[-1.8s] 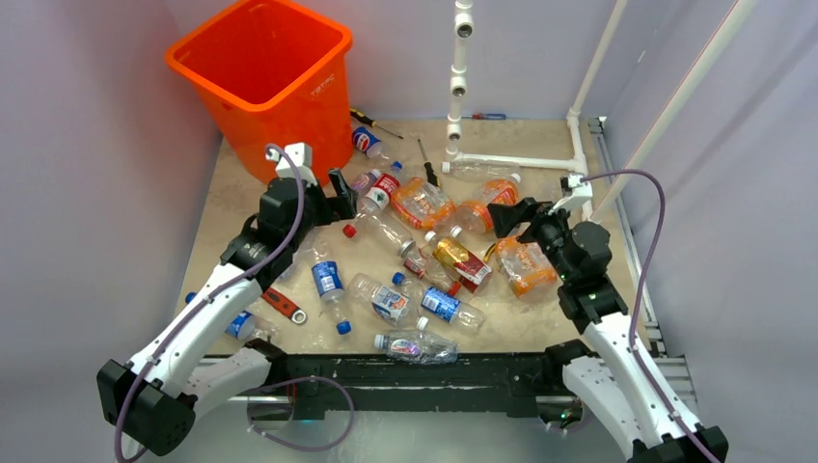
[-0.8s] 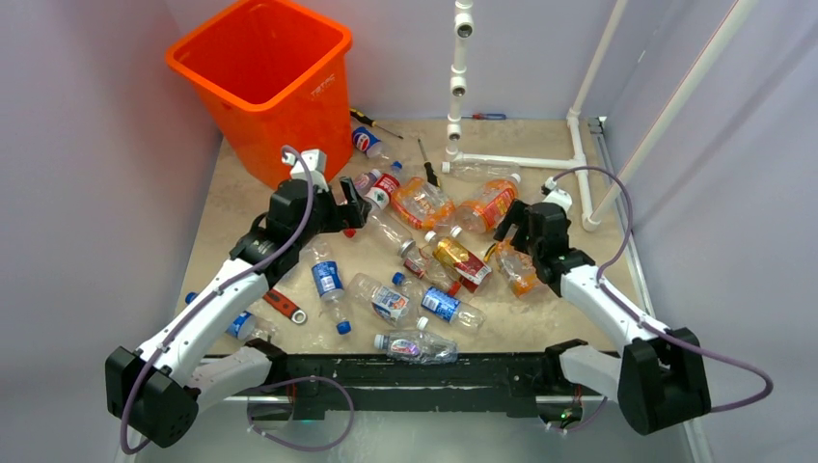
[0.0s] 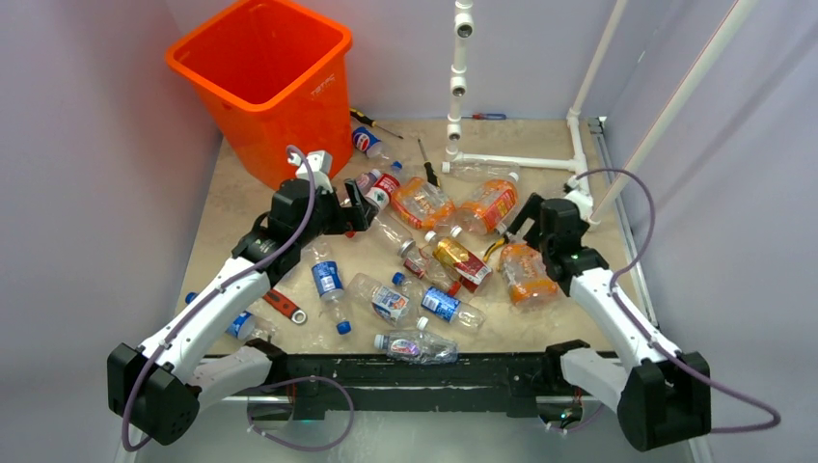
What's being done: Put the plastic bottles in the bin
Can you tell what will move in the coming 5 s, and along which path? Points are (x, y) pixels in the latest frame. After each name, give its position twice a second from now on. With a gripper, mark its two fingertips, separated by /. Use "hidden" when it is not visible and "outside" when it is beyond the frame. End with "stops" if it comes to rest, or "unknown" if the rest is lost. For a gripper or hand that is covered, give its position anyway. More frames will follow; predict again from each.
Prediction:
large crushed orange-label bottle: (527, 272) (521, 272) (518, 272) (518, 272) (518, 272) (512, 265) (501, 252) (490, 241) (472, 245) (454, 248) (444, 241)
robot's left gripper: (342, 211)/(376, 209) (346, 212)/(379, 210) (348, 213)/(381, 212) (348, 214)/(381, 212) (350, 215)/(382, 213) (351, 216)/(383, 214) (352, 215)/(384, 213) (375, 204)/(401, 209) (442, 221)/(462, 249) (446, 223)/(466, 245) (451, 230)/(459, 239)
robot's right gripper: (518, 220)/(550, 238) (522, 237)/(551, 258) (515, 242)/(543, 263) (523, 213)/(550, 227) (502, 228)/(526, 235) (506, 232)/(517, 236) (511, 220)/(522, 223) (493, 188)/(503, 188) (473, 183)/(481, 180) (454, 188)/(461, 185) (448, 191)/(468, 182)

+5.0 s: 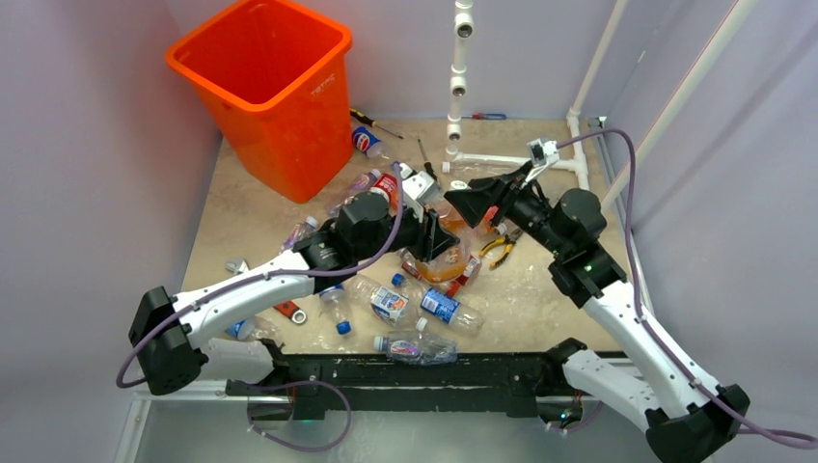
large crushed orange-label bottle: (444, 240) (420, 190) (364, 99) (322, 32) hidden hidden hidden hidden hidden hidden hidden
robot's left gripper: (450, 229)/(458, 238) (420, 189)/(431, 198) (385, 96)/(402, 105) outside (249, 22)/(266, 16) (234, 13)/outside (356, 80)/(405, 82) (346, 187)/(389, 197) (347, 201)/(388, 209) (353, 199)/(393, 208) (356, 201)/(396, 210)
robot's right gripper: (448, 191)/(470, 180) (492, 213)/(517, 190) (466, 229)/(487, 206) (462, 243)/(481, 220) (465, 257)/(485, 236) (462, 253)/(483, 236) (457, 237)/(481, 228) (465, 229)/(494, 229) (465, 239)/(493, 239) (446, 256)/(477, 250) (442, 258)/(471, 251)

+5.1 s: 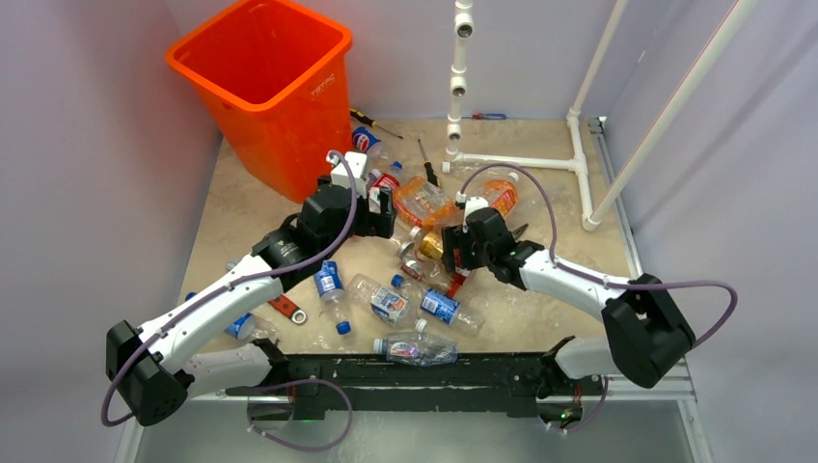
gold and red label bottle: (444, 252) (438, 247) (438, 244) (434, 231) (434, 220) (437, 217) (437, 217) (437, 217) (435, 213) (433, 216) (378, 109)
robot's left gripper: (356, 201)/(396, 210) (357, 201)/(397, 211) (358, 202)/(397, 211) (357, 201)/(396, 210) (365, 196)/(401, 203) (396, 184)/(418, 192) (415, 187)/(426, 191) (421, 182)/(426, 185) (425, 174)/(431, 180) (428, 180)/(434, 186) (352, 71)/(366, 76)
robot's right gripper: (443, 258)/(472, 251) (436, 253)/(464, 246) (437, 256)/(464, 249) (440, 247)/(466, 239) (441, 239)/(462, 228) (440, 235)/(458, 221) (439, 238)/(457, 223) (439, 240)/(456, 224) (432, 240)/(454, 218) (424, 248)/(446, 223) (447, 238)/(470, 213)

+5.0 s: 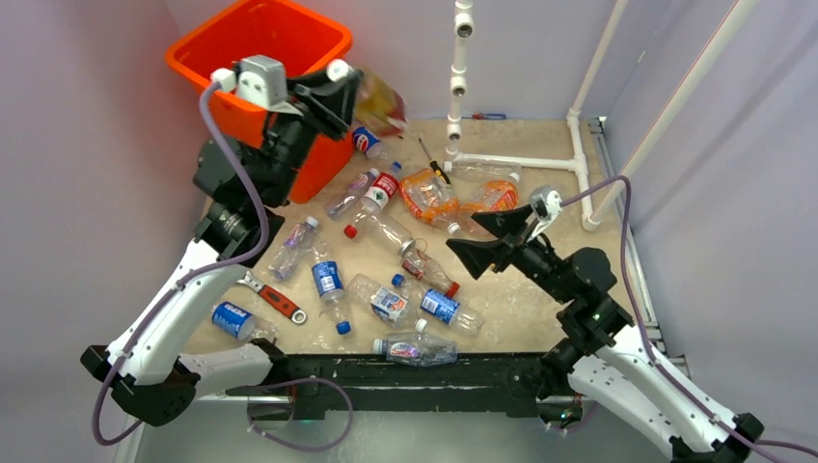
gold and red label bottle: (373, 100) hidden hidden hidden hidden (286, 92) stops
wide orange-label bottle: (487, 205) (487, 205) (487, 205) (487, 205) (487, 205) (487, 205) (487, 205) (486, 204) (484, 201) (478, 204) (461, 218)
robot's left gripper: (343, 64)/(358, 69) outside outside (265, 32)/(281, 28) (255, 17)/(305, 5) (373, 157)/(413, 173) (377, 204)/(413, 219) (370, 212)/(406, 226) (369, 212)/(406, 225) (367, 211)/(404, 223) (346, 185)/(386, 194)
robot's right gripper: (448, 238)/(471, 214) (439, 259)/(457, 238) (442, 261)/(462, 237) (441, 254)/(466, 235) (441, 251)/(467, 234) (452, 236)/(483, 231) (486, 211)/(515, 228) (485, 204)/(509, 225) (480, 202)/(499, 220) (485, 184)/(503, 197) (440, 246)/(456, 230)

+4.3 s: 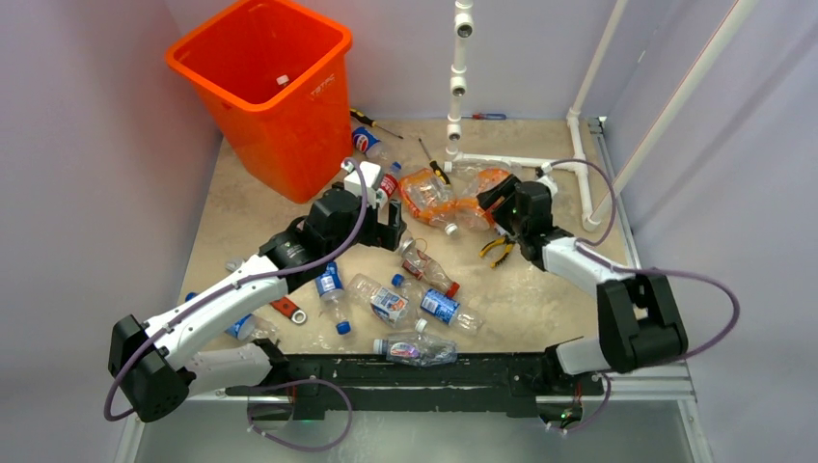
wide orange-label bottle: (483, 200) (466, 213) (450, 227) (436, 238) (439, 238) (440, 238) (436, 237) (383, 162) (324, 87) (250, 39) (266, 47)
robot's left gripper: (368, 212)/(405, 224) (355, 199)/(393, 208) (368, 177)/(402, 192) (410, 184)/(432, 200) (433, 191)/(441, 197) (438, 191)/(441, 194) (435, 189)/(440, 193) (387, 146)/(397, 152) (296, 46)/(314, 46) (222, 7)/(239, 2) (227, 7)/(241, 3)
robot's right gripper: (481, 195)/(498, 210) (455, 222)/(474, 216) (437, 262)/(451, 241) (444, 260)/(460, 238) (445, 261)/(461, 240) (445, 261)/(461, 240) (441, 265)/(463, 239) (448, 258)/(470, 235) (451, 246)/(475, 234) (448, 253)/(473, 240) (453, 258)/(476, 246)

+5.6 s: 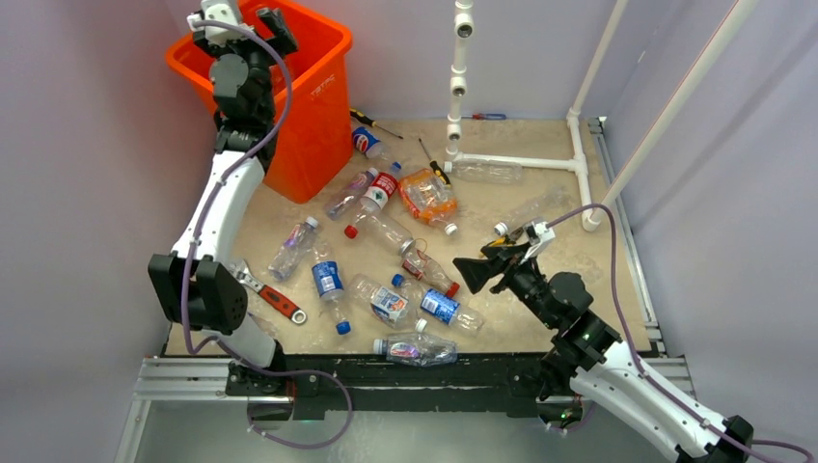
clear bottle with white cap: (533, 210) (533, 210) (533, 210) (533, 210) (531, 198) (529, 186) (493, 190) (467, 196) (483, 193) stops
robot's left gripper: (235, 23)/(276, 9) (353, 82)/(398, 83) (340, 191)/(381, 193) (325, 207)/(365, 201) (327, 208)/(367, 201) (333, 207)/(370, 202) (347, 207)/(382, 205) (415, 214)/(430, 229) (455, 243)/(464, 263) (467, 245)/(473, 261) (472, 247)/(475, 256)
robot's right gripper: (455, 258)/(481, 247) (474, 215)/(507, 224) (499, 199)/(530, 217) (502, 206)/(529, 227) (519, 205)/(537, 223) (521, 197)/(528, 203) (482, 201)/(488, 201) (473, 216)/(474, 212) (484, 214)/(482, 209) stops

